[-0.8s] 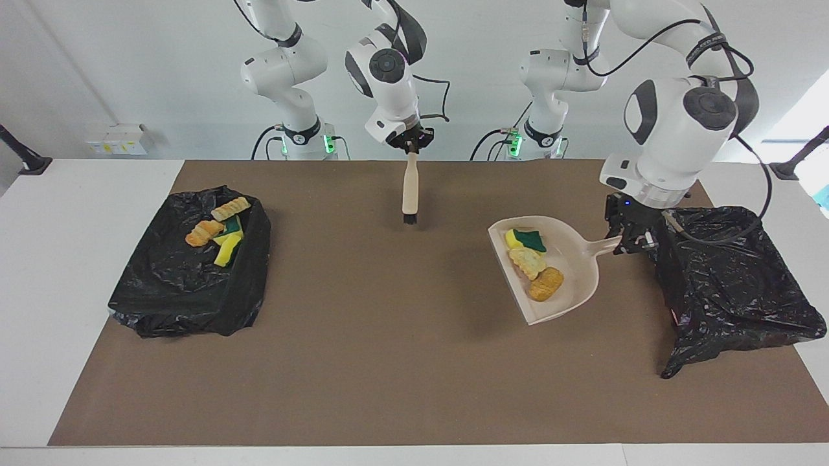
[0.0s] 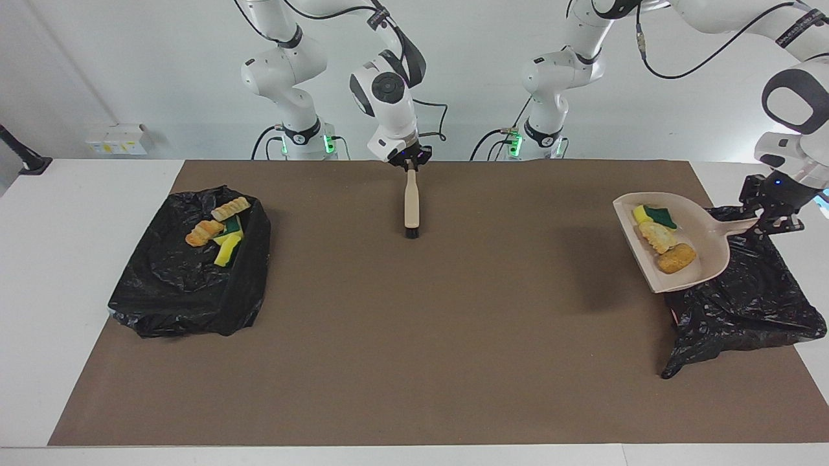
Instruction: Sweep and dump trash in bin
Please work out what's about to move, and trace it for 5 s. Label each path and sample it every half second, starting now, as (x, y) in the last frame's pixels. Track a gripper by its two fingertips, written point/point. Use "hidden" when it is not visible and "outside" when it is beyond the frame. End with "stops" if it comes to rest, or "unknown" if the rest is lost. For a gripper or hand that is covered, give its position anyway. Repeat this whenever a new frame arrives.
beige dustpan: (676, 241) (754, 240) (774, 252) (787, 240) (800, 228) (810, 225) (778, 237) (681, 257) (610, 269) (542, 280) (460, 284)
yellow and green sponge: (654, 216) (732, 218) (748, 237) (762, 232) (774, 228) (750, 271) (750, 278) stops
pale striped croissant: (657, 237) (728, 237) (728, 262) (703, 280) stops
golden brown bread roll: (676, 258) (754, 256) (760, 275) (739, 275) (724, 269) stops
left gripper: (407, 170)/(416, 170) (400, 174)/(425, 171) (369, 194)/(408, 193) (322, 203)/(364, 203) (270, 201)/(316, 203) (226, 180)/(274, 185) (168, 151)/(216, 157) (153, 152)/(204, 158) (172, 148)/(223, 154) (195, 143)/(244, 149) (184, 152)/(235, 157)
right gripper: (754, 220)/(759, 230) outside outside outside outside outside (821, 190)/(828, 195) (745, 207)/(753, 214) (654, 213)/(663, 218) (562, 217)/(572, 220) (473, 226)/(483, 227)

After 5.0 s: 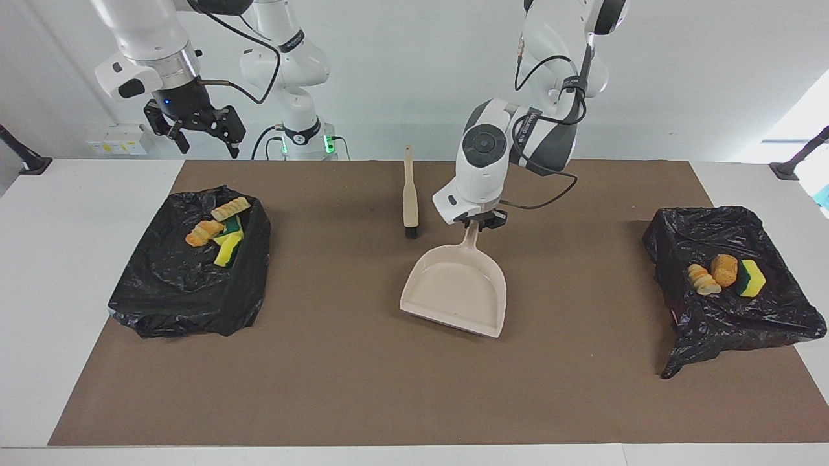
beige dustpan: (456, 285) (439, 293) (415, 294) stops
right gripper: (468, 227)/(478, 228) (443, 235)/(453, 235) (418, 237)/(429, 237) (411, 239)/(421, 239) (441, 244)/(465, 244) (498, 244)/(542, 244) (595, 214)/(644, 217) (622, 190)/(671, 193) (626, 173)/(675, 176) (634, 170)/(683, 172) (642, 169)/(691, 171)

